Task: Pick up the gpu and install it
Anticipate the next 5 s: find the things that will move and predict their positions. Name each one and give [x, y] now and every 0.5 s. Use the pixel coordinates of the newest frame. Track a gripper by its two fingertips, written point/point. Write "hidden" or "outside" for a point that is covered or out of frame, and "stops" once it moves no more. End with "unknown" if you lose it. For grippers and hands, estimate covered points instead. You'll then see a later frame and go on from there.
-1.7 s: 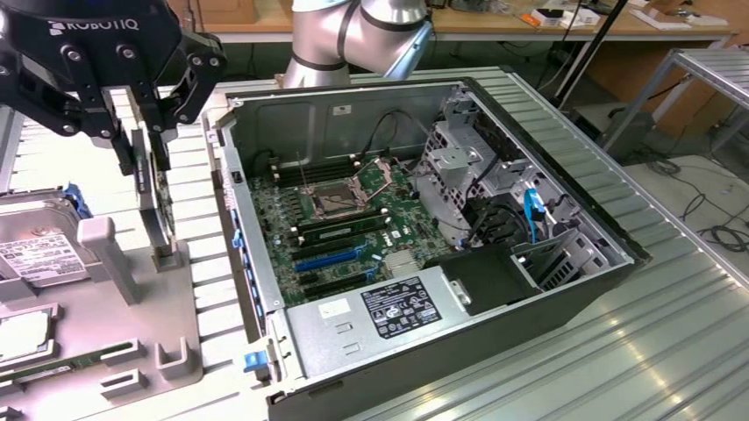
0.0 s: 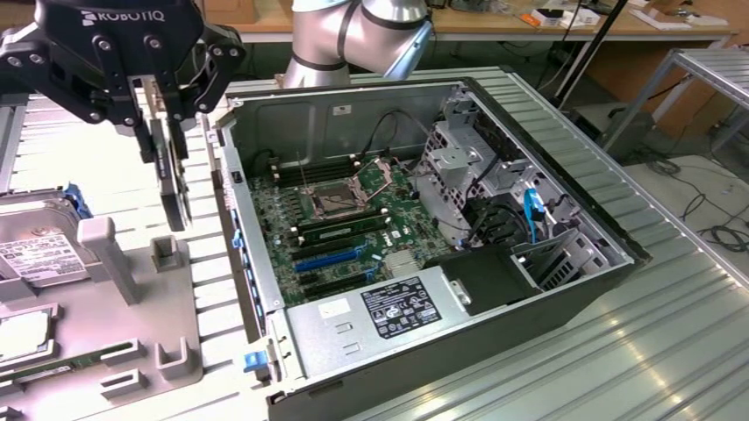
graphics card: [166, 170] [170, 166] [174, 162] [178, 158] [182, 154] [187, 151] [191, 148] [195, 146] [198, 143] [202, 141] [206, 138]
gripper: [178, 149]/[154, 153] [181, 147]/[157, 150] [186, 144]/[163, 147] [189, 141]/[166, 144] [193, 139]/[170, 141] [196, 136]/[173, 139] [199, 133]/[177, 136] [203, 131]/[181, 133] [206, 129]/[184, 132] [210, 127]/[188, 130] [214, 125]/[192, 127]

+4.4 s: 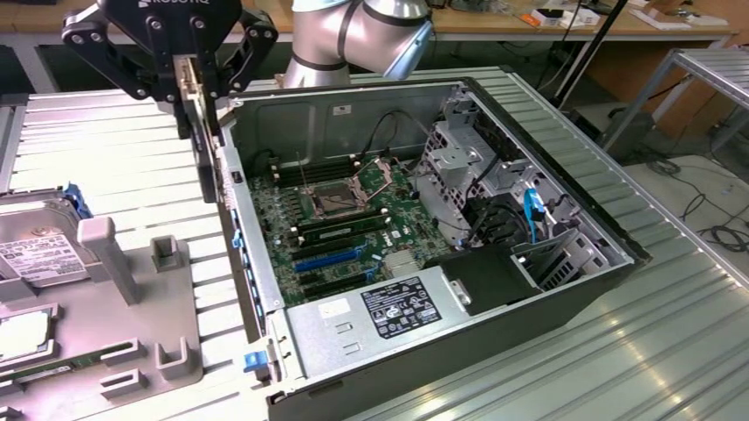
graphics card: [201, 141] [206, 139] [210, 136] [215, 133] [227, 130] [235, 127] [242, 125] [249, 122] [262, 118] [276, 116] [286, 114]
gripper: [209, 128]/[187, 130] [213, 125]/[192, 127] [217, 123]/[196, 125] [223, 121]/[202, 123] [232, 117]/[211, 119] [239, 115]/[219, 117] [246, 113]/[226, 115] [251, 110]/[231, 112] [268, 107]/[249, 109] [282, 105]/[264, 107] [294, 103]/[276, 105]

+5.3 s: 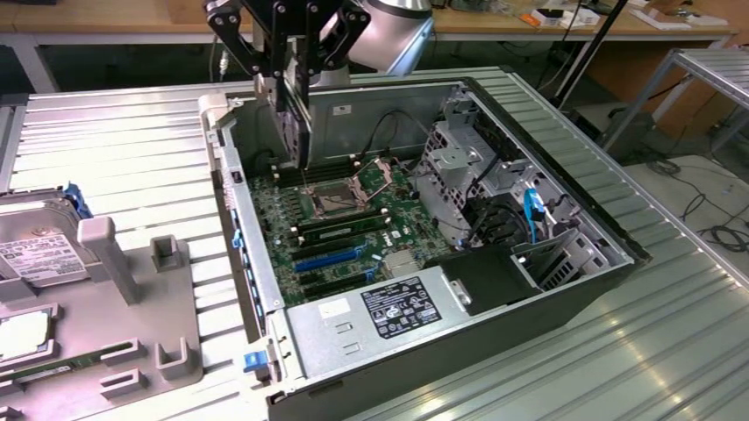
graphics card: [291, 112] [301, 110] [311, 108] [320, 107] [329, 106] [336, 104] [343, 103] [349, 101] [353, 100] stops
gripper: [299, 102]/[282, 104] [309, 100]/[292, 102] [317, 99]/[301, 100] [328, 97]/[311, 99] [336, 96]/[320, 97] [343, 94]/[327, 96] [348, 93]/[333, 94] [355, 91]/[340, 93] [362, 90]/[347, 92] stops

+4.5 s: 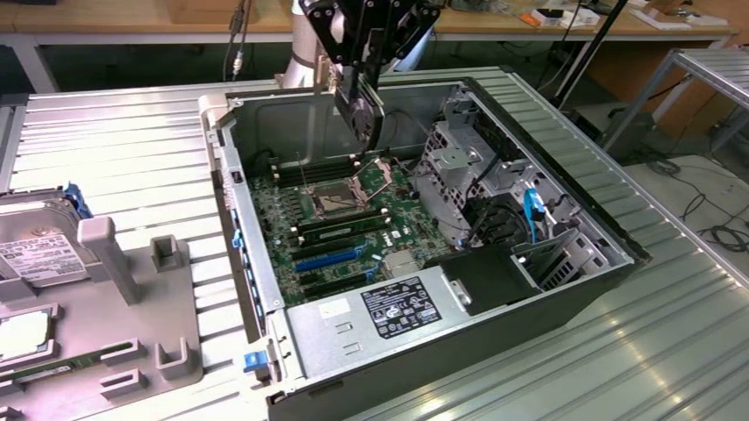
graphics card: [356, 99] [356, 99] [356, 99] [354, 99] [353, 99] [351, 98] [349, 97] [346, 96] [343, 96] stops

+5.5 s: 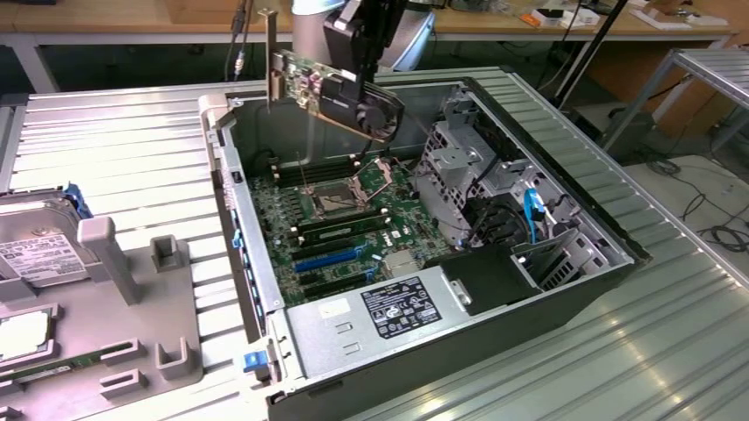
graphics card: [336, 95] [334, 95] [331, 96] [330, 97] [329, 98] [328, 100] [328, 101] [328, 104] stops

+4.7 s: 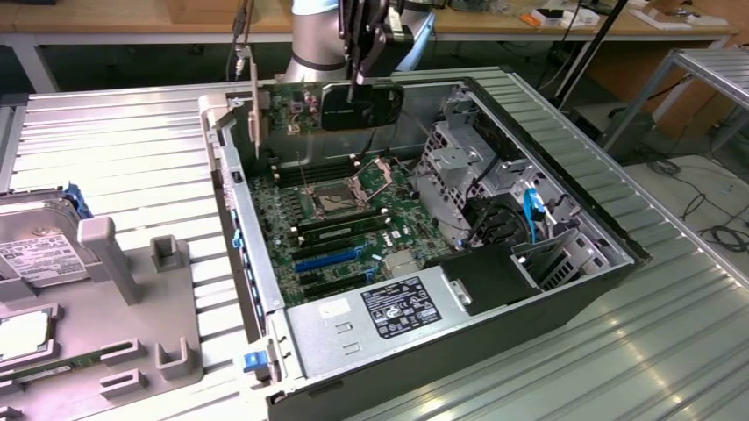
graphics card: [328, 108] [328, 110] [328, 112] [327, 115] [327, 118] [327, 121] [326, 126] [325, 130] [325, 134] [325, 137] [335, 136]
gripper: [352, 88]/[357, 97] [351, 88]/[357, 98] [351, 88]/[357, 98] [351, 89]/[357, 98] [350, 93]/[357, 103] [349, 99]/[356, 108] [349, 103]/[355, 112] [348, 107]/[354, 116] [348, 111]/[354, 120] [347, 114]/[354, 124] [359, 114]/[366, 123]

